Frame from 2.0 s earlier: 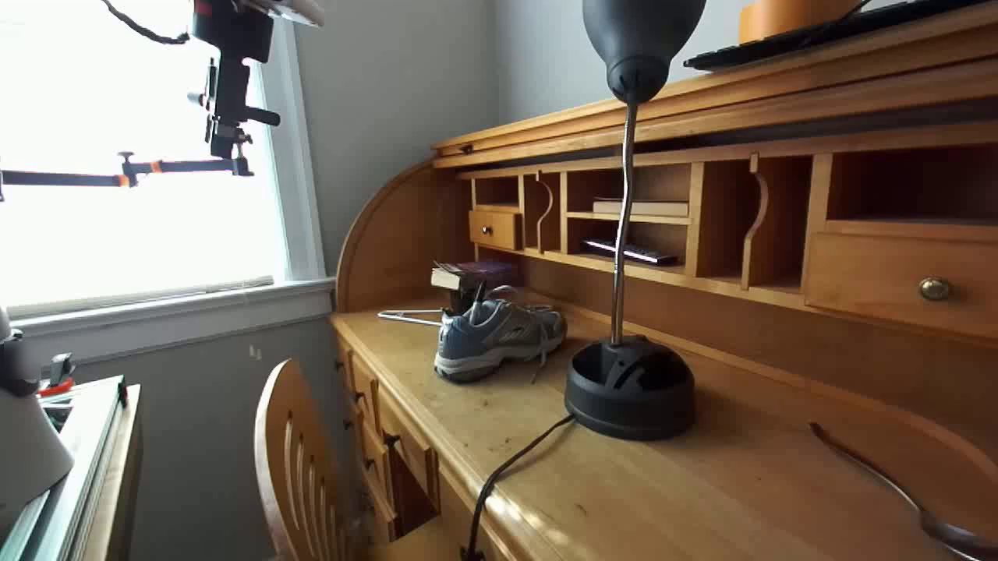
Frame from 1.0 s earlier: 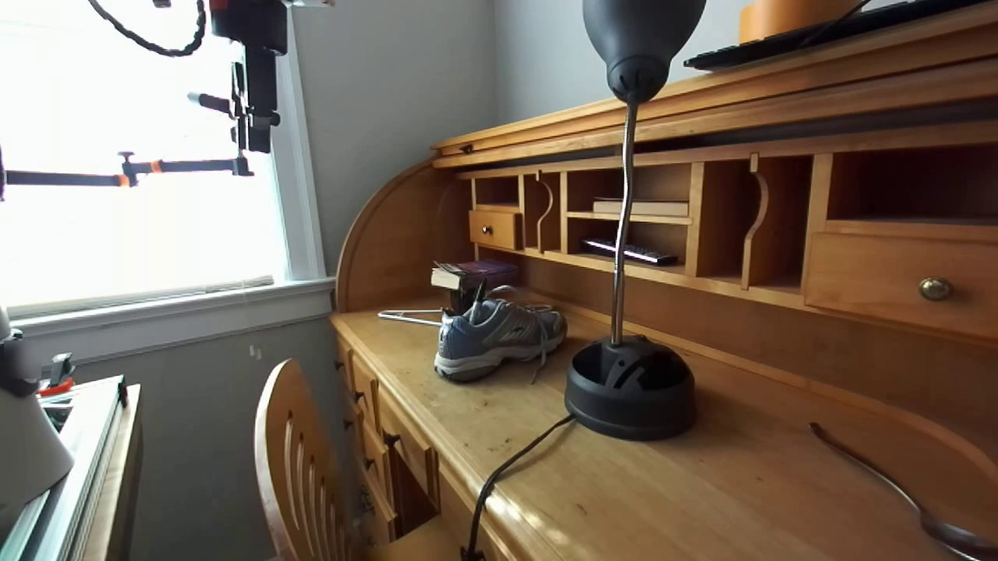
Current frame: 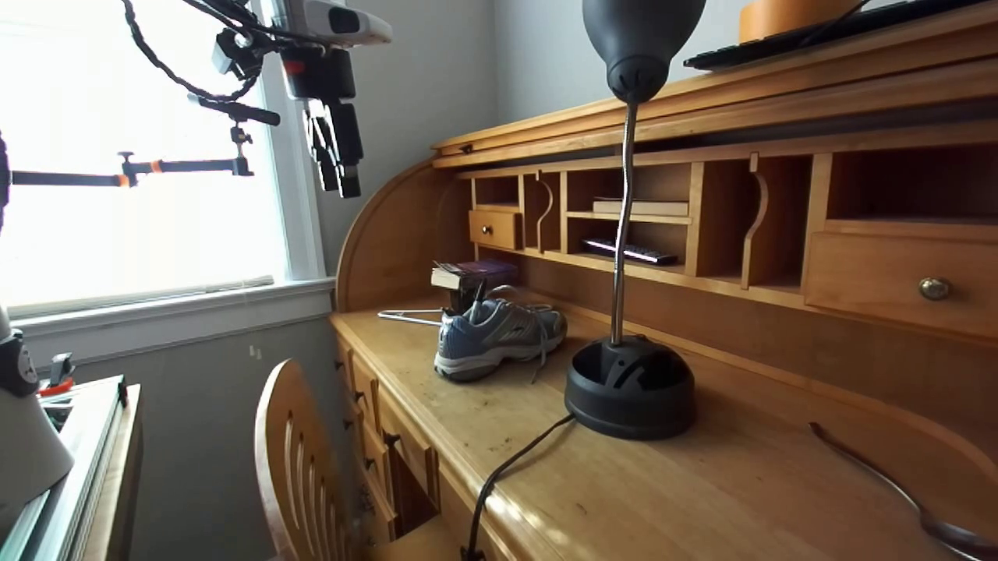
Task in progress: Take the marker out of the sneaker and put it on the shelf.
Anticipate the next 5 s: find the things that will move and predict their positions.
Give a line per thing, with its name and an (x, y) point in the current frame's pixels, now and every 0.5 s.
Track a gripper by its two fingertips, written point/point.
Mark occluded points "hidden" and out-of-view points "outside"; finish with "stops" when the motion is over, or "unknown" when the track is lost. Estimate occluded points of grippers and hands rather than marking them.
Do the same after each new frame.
gripper: (353, 199)/(334, 193) (383, 215)/(366, 208) (422, 251)/(405, 240) (438, 282)/(419, 267) (449, 303)/(432, 285) (451, 311)/(437, 291) (455, 315)/(442, 294) (458, 317)/(444, 296) (464, 313)/(451, 291) (472, 304)/(461, 281) (476, 293)/(463, 270)

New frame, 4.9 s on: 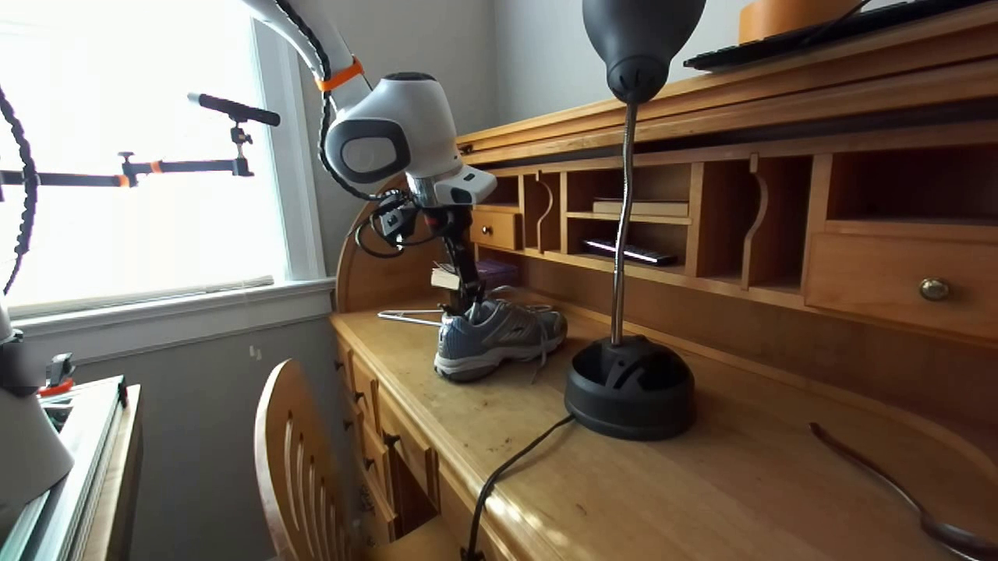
gray marker with black cap: (472, 313) (472, 313) (472, 313) (472, 313) (472, 313) (472, 313) (457, 313) (455, 306) (461, 278) (463, 259) (462, 270)
gripper: (474, 295)/(461, 272) (487, 289)/(470, 269) (490, 289)/(467, 273) (484, 289)/(461, 279) (488, 292)/(459, 282) (487, 295)/(467, 289) (477, 294)/(472, 293) (478, 287)/(473, 285) (485, 257)/(479, 256) (487, 238)/(482, 237) (488, 243)/(483, 242)

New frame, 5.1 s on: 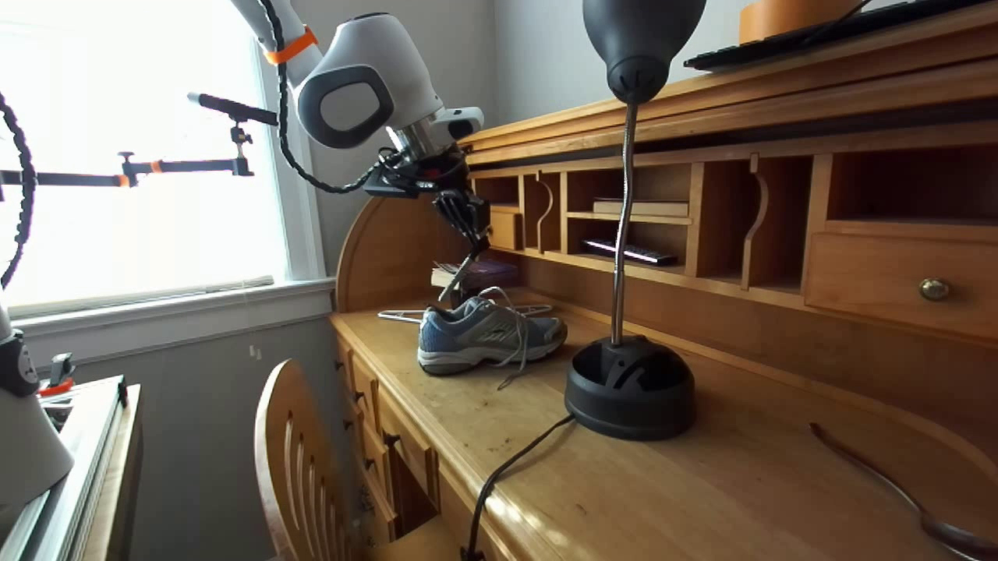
gray marker with black cap: (462, 273) (466, 296) (485, 346) (485, 368) (477, 388) (465, 397) (465, 401) (467, 406) (469, 411) stops
gripper: (485, 249)/(480, 248) (492, 273)/(487, 272) (520, 322)/(515, 319) (519, 348)/(515, 345) (516, 375)/(512, 371) (501, 388)/(499, 383) (501, 395)/(499, 391) (509, 405)/(502, 389) (475, 402)/(468, 377) (440, 407)/(434, 380) (424, 422)/(418, 394)

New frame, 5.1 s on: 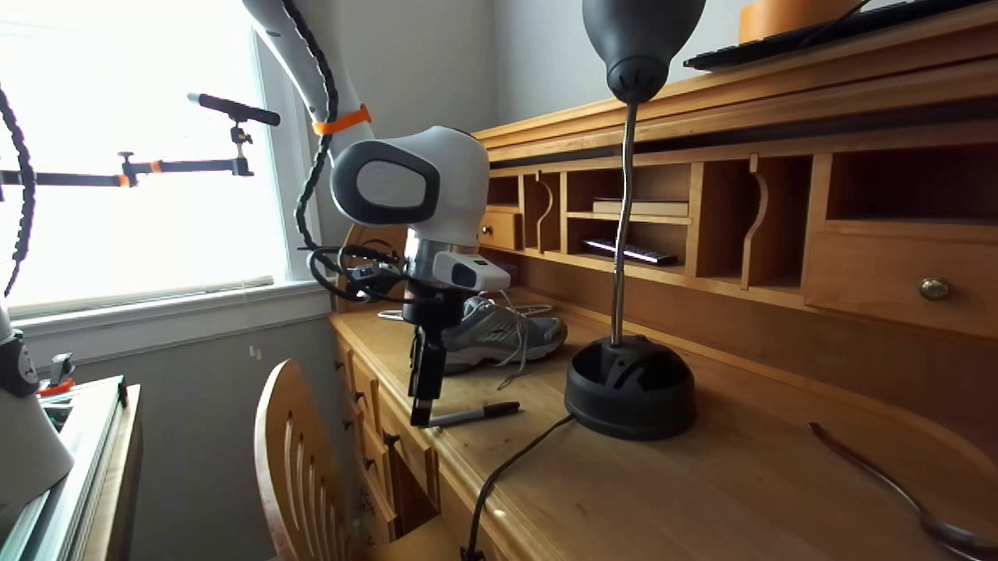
gray marker with black cap: (471, 416) (471, 416) (471, 416) (471, 416) (470, 416) (469, 416) (476, 416) (470, 340) (473, 277) (492, 246) (510, 246)
gripper: (422, 424)/(417, 398) (420, 430)/(414, 402) (417, 441)/(410, 418) (415, 442)/(410, 428) (422, 443)/(412, 417) (422, 441)/(418, 432) (427, 437)/(426, 433) (440, 372)/(437, 370) (448, 298)/(444, 297) (470, 263)/(465, 262) (488, 266)/(484, 266)

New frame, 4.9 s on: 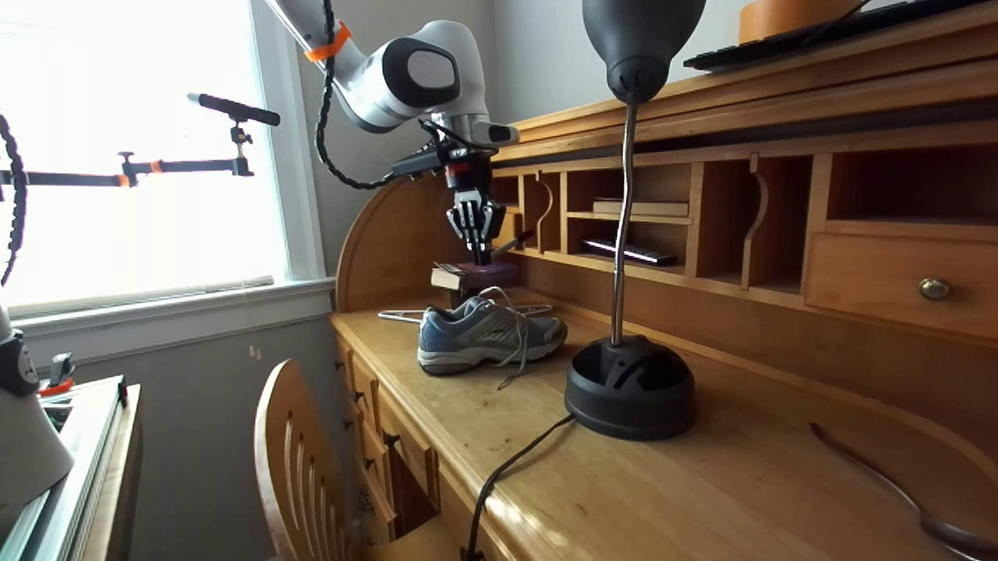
gray marker with black cap: (508, 246) (521, 248) (529, 255) (537, 253) (536, 255) (544, 250) (547, 244) (547, 236) (550, 229) (554, 223) (556, 222)
gripper: (486, 265)/(482, 265) (504, 266)/(499, 266) (514, 275)/(510, 276) (525, 270)/(521, 271) (527, 271)/(523, 271) (540, 267)/(536, 268) (547, 257)/(543, 260) (545, 250)/(541, 252) (546, 240)/(543, 243) (550, 233)/(547, 236) (553, 229)/(550, 232)

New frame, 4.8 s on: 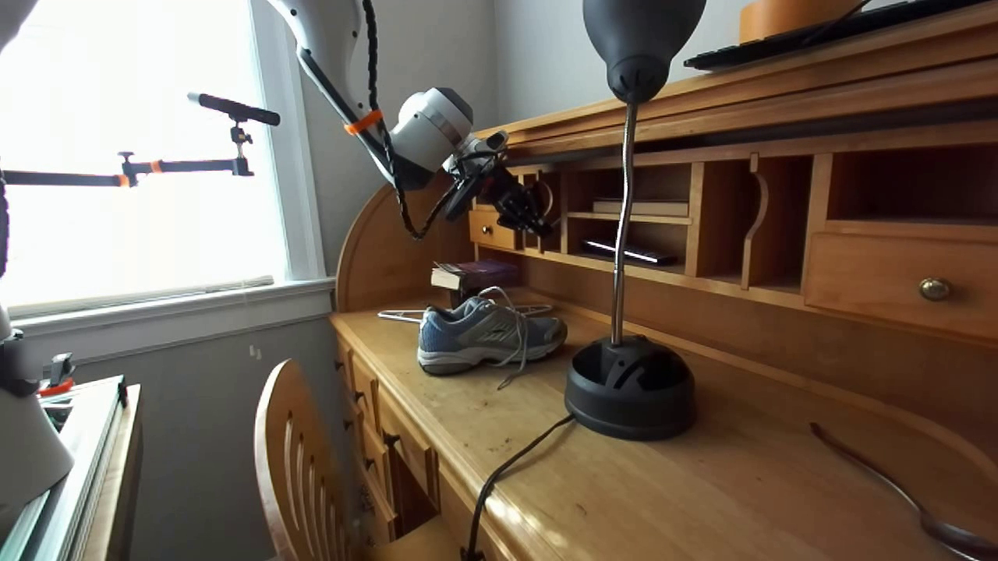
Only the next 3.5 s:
gray marker with black cap: (554, 223) (559, 220) (558, 246) stops
gripper: (551, 232)/(548, 235) (558, 226)/(555, 229) (565, 220)/(556, 230) (560, 223)/(552, 232) (538, 225)/(530, 232) (499, 239)/(492, 243) (449, 248)/(442, 249) (424, 223)/(416, 223)

